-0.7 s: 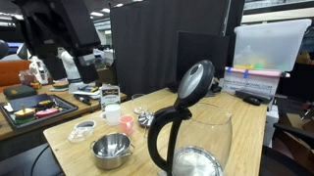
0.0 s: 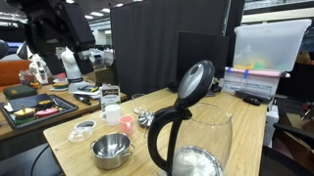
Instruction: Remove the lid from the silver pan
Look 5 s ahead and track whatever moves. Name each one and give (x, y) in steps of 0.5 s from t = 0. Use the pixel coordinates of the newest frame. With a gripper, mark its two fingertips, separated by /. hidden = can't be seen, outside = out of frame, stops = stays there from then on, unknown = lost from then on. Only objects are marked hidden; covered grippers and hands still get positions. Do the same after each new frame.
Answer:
gripper: (88, 71)/(60, 73) (88, 72)/(60, 74) (101, 67)/(75, 69) (129, 73)/(107, 74) (132, 73)/(111, 74) (131, 72)/(110, 72) (141, 78)/(121, 79) (150, 93)/(130, 94) (151, 93)/(132, 94) (155, 98)/(137, 103) (155, 99)/(138, 104)

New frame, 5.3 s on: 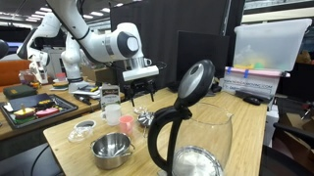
silver pan lid: (148, 119) (148, 119) (149, 119) (151, 118) (153, 117) (153, 118) (153, 116) (156, 111) (158, 106) (161, 115) (164, 129)
gripper: (152, 101)/(135, 106) (158, 112)/(142, 118) (161, 113)/(146, 119) (161, 113)/(146, 120) (158, 115)/(150, 119) (154, 119)/(154, 119) (154, 119)/(154, 119) (156, 112)/(155, 112) (158, 105)/(158, 105) (166, 116)/(165, 116) (167, 138)/(166, 138)

